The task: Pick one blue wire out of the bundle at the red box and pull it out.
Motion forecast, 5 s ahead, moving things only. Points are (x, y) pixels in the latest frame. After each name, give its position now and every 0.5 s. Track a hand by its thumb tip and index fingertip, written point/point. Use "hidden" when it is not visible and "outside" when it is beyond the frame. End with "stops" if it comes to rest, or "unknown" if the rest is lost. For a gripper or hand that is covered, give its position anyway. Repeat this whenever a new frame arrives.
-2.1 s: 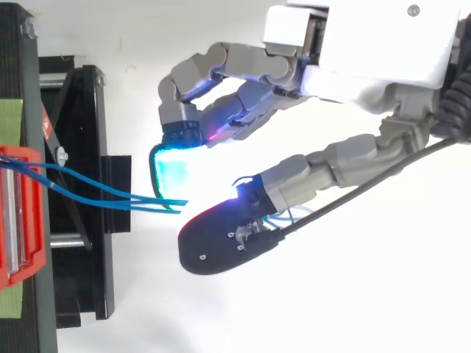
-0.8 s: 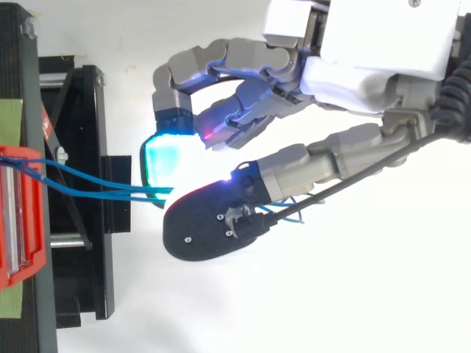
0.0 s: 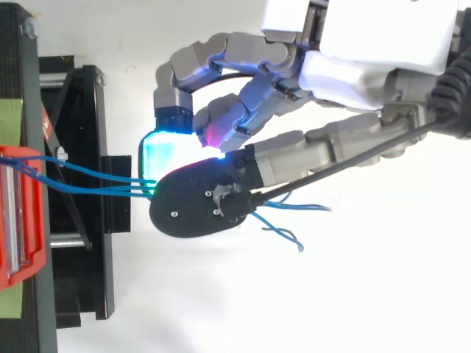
bundle of blue wires: (160, 191) (160, 192) (159, 193) (153, 215) (135, 229) (113, 221) (105, 217) (110, 219) stops
robot hand with glowing fingertips: (156, 200)/(162, 193) (158, 200)/(161, 191) (155, 195)/(159, 189) (168, 218)/(168, 199) (171, 229)/(167, 207) (176, 207)/(165, 191) (172, 203)/(152, 177) (147, 239)/(118, 203) (134, 269)/(104, 231) (148, 262)/(128, 231) (152, 254)/(141, 230)

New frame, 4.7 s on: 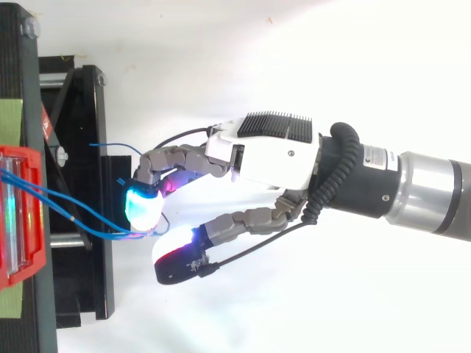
bundle of blue wires: (109, 221) (110, 222) (110, 224) (110, 223) (108, 217) (97, 207) (107, 203) (116, 198) (125, 195) (129, 197) (133, 203)
robot hand with glowing fingertips: (157, 253)/(143, 227) (148, 255)/(140, 232) (144, 258)/(138, 235) (144, 258)/(137, 232) (143, 246)/(139, 224) (141, 229)/(137, 221) (141, 226)/(138, 216) (142, 222)/(140, 212) (144, 219)/(143, 209) (153, 221)/(152, 212) (156, 226)/(155, 215)

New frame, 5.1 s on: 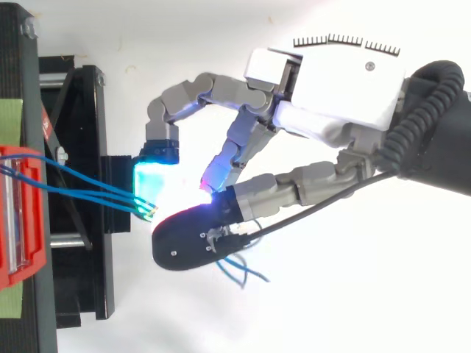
bundle of blue wires: (134, 204) (141, 207) (143, 209) (143, 214) (131, 228) (124, 236) (128, 235) (100, 213) (109, 226) (103, 229) (94, 231)
robot hand with glowing fingertips: (156, 227)/(155, 216) (161, 223)/(159, 211) (169, 222)/(167, 210) (183, 227)/(182, 211) (163, 251)/(159, 231) (145, 265)/(140, 243) (158, 260)/(155, 240) (169, 256)/(163, 231) (152, 263)/(146, 229) (136, 258)/(135, 240) (128, 254)/(128, 245)

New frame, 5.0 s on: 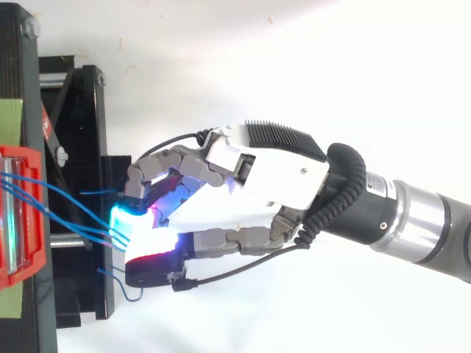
bundle of blue wires: (94, 231) (92, 246) (109, 262) (112, 250) (113, 239) (107, 235) (100, 231) (105, 236) (124, 241) (130, 243) (102, 238)
robot hand with glowing fingertips: (128, 254)/(128, 245) (112, 268)/(111, 260) (110, 271)/(110, 264) (132, 273)/(127, 255) (148, 275)/(140, 247) (140, 269)/(136, 248) (131, 264)/(131, 248) (129, 270)/(132, 253) (144, 272)/(151, 251) (144, 270)/(152, 249) (125, 270)/(126, 253)

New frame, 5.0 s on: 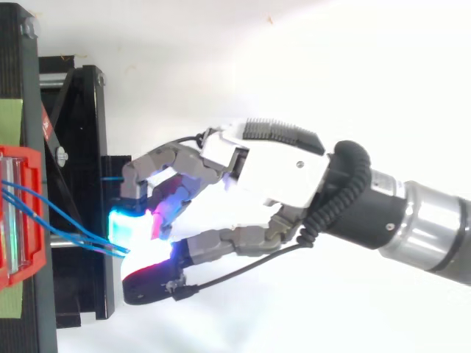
bundle of blue wires: (102, 238) (96, 240) (96, 235) (96, 231) (96, 223) (97, 215) (109, 218) (118, 229) (116, 233) (103, 236) (92, 234)
robot hand with glowing fingertips: (125, 270)/(126, 253) (107, 278)/(102, 259) (117, 271)/(113, 254) (128, 263)/(123, 248) (130, 256)/(128, 244) (131, 249)/(131, 239) (134, 253)/(136, 238) (134, 264)/(140, 238) (128, 267)/(133, 242) (115, 272)/(117, 247) (109, 268)/(102, 250)

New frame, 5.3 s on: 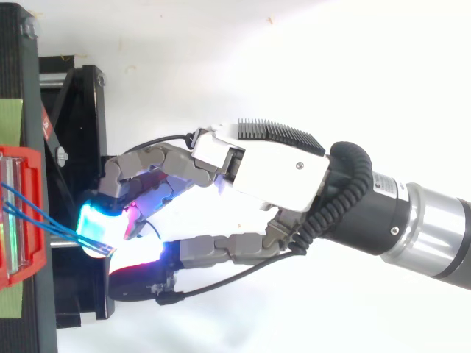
bundle of blue wires: (91, 237) (98, 240) (105, 244) (113, 246) (122, 242) (121, 239) (120, 239) (120, 239) (121, 240) (123, 243) (125, 246)
robot hand with glowing fingertips: (112, 267)/(96, 253) (114, 273)/(104, 256) (117, 279)/(112, 258) (124, 282)/(124, 259) (141, 273)/(143, 251) (141, 270)/(142, 249) (140, 272)/(141, 247) (139, 273)/(140, 247) (137, 271)/(139, 246) (138, 275)/(140, 250) (139, 279)/(142, 252)

